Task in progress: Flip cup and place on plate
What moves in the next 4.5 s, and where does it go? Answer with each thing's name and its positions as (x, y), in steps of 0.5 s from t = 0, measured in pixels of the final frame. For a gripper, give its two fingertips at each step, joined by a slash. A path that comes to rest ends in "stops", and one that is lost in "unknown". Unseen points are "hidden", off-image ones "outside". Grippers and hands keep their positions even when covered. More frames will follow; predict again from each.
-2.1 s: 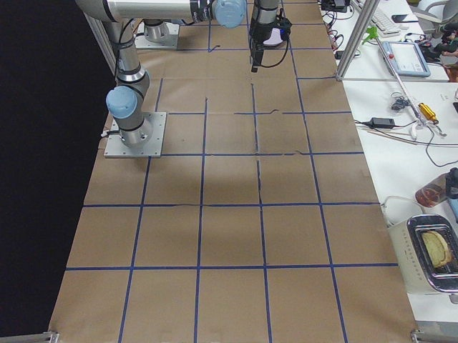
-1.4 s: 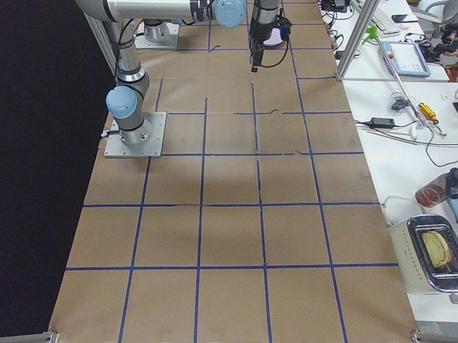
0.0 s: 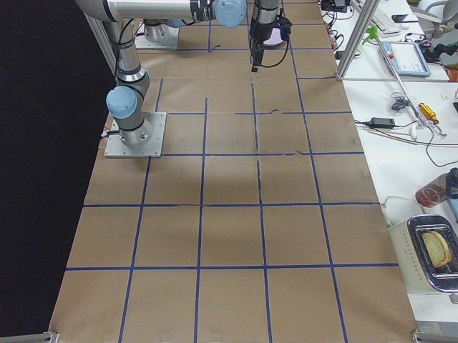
white cup: hidden hidden hidden hidden (279, 13) (277, 23) (274, 32) stops
robot's left gripper: outside outside outside outside (263, 15)/(263, 15) (260, 23)/(260, 23) (260, 17)/(260, 22) outside/(255, 8) outside outside

